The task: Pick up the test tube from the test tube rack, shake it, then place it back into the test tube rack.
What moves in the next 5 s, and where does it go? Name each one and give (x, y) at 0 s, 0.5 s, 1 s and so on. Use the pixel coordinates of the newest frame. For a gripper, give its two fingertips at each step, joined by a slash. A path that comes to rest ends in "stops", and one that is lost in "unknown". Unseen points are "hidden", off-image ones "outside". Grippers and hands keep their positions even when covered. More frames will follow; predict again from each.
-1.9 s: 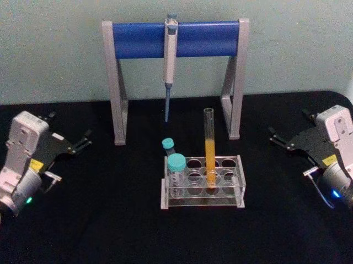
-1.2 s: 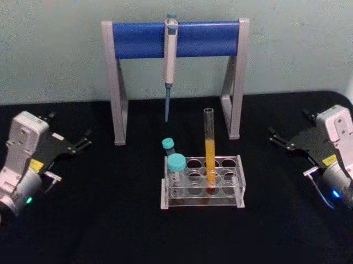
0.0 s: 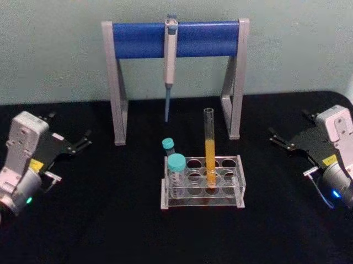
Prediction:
right gripper: (270, 129)/(304, 111) (270, 129)/(304, 112) (271, 134)/(304, 116) (266, 143)/(298, 125) (249, 152)/(277, 134) (225, 155)/(250, 137) (204, 152)/(227, 133) (193, 148)/(216, 130) (191, 147)/(214, 129) (194, 144)/(208, 133) (199, 140)/(204, 136)

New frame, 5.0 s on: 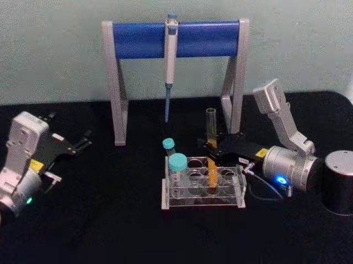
glass test tube with orange liquid: (212, 148) (211, 148) (213, 146) (216, 138) (216, 124) (213, 111) (237, 111) (217, 135) (213, 112) (222, 107) (227, 122)
right gripper: (199, 140)/(204, 136) (199, 141)/(204, 136) (200, 139)/(207, 134) (203, 129)/(210, 123) (202, 113)/(211, 106) (199, 102)/(208, 96) (222, 103)/(232, 96) (202, 127)/(211, 119) (200, 104)/(208, 97) (208, 99)/(217, 92) (213, 114)/(222, 107)

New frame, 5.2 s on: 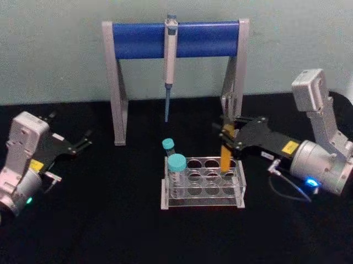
glass test tube with orange liquid: (228, 133) (204, 118) (211, 114) (218, 109) (214, 111) (210, 112) (210, 111) (216, 107) stops
right gripper: (213, 124)/(222, 117) (190, 111)/(198, 103) (197, 106)/(206, 99) (205, 101)/(213, 94) (201, 102)/(209, 96) (197, 104)/(205, 97) (196, 103)/(205, 96) (202, 97)/(211, 91) stops

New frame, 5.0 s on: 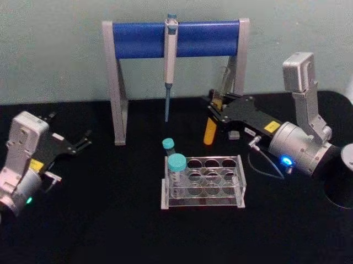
glass test tube with orange liquid: (217, 106) (217, 108) (217, 110) (218, 131) (218, 131) (217, 134) (216, 136) (214, 144) (213, 148) stops
right gripper: (203, 97)/(212, 91) (203, 99)/(212, 93) (203, 101)/(212, 95) (204, 117)/(212, 111) (204, 123)/(213, 117) (203, 126)/(212, 120) (202, 129)/(211, 123) (200, 136)/(208, 130) (200, 142)/(208, 136) (199, 144)/(207, 137) (198, 145)/(208, 137)

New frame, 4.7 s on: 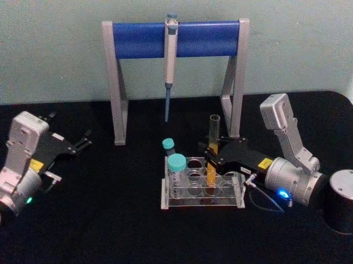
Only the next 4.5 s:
right gripper: (199, 144)/(207, 138) (197, 146)/(210, 137) (194, 150)/(214, 135) (192, 153)/(218, 132) (223, 155)/(250, 134) (259, 149)/(291, 136) (254, 158)/(285, 146) (250, 165)/(280, 154) stops

